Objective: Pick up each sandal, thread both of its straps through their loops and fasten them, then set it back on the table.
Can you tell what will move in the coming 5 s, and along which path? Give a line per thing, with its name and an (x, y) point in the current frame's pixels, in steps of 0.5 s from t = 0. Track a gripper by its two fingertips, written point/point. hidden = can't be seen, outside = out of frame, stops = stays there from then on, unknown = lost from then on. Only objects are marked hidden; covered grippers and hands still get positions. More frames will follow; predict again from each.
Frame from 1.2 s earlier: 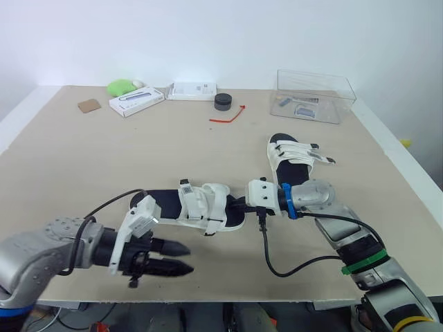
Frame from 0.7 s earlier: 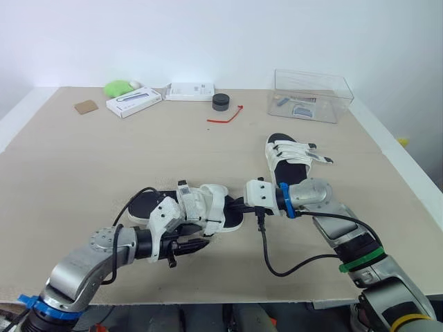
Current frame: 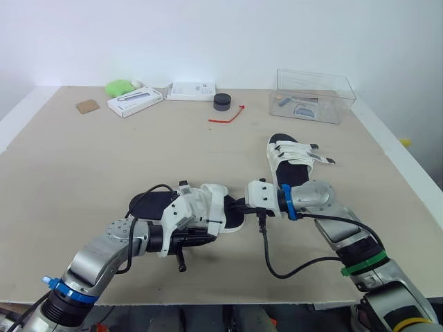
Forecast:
left gripper: (215, 236)/(216, 239) (204, 275)/(204, 277) (197, 266)/(198, 288) (204, 219)/(206, 217) (228, 231)/(230, 228) (221, 236)/(224, 232) (223, 207)/(224, 209) (219, 192)/(220, 194) (219, 186)/(219, 189) (222, 180)/(221, 183) (224, 174)/(223, 178)

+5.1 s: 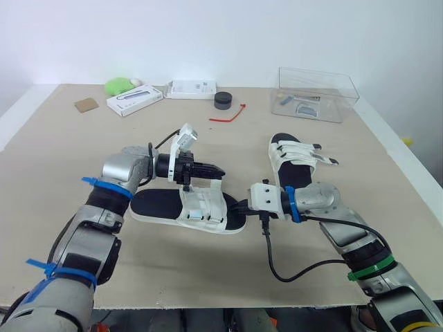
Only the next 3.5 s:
white and black strap sandal: (189, 210) (191, 210) (193, 210) (195, 208) (195, 203) (187, 192) (143, 157) (142, 162)
left gripper: (225, 173)/(223, 177) (207, 173)/(208, 183) (189, 173)/(194, 188) (182, 175)/(187, 192) (192, 182)/(194, 194) (190, 178)/(190, 187) (142, 136)/(143, 144) (129, 158)/(136, 174)
right gripper: (230, 206)/(230, 210) (237, 202)/(236, 209) (245, 197)/(242, 209) (252, 190)/(247, 207) (258, 180)/(251, 203) (262, 170)/(253, 198) (261, 160)/(248, 187) (267, 169)/(255, 195)

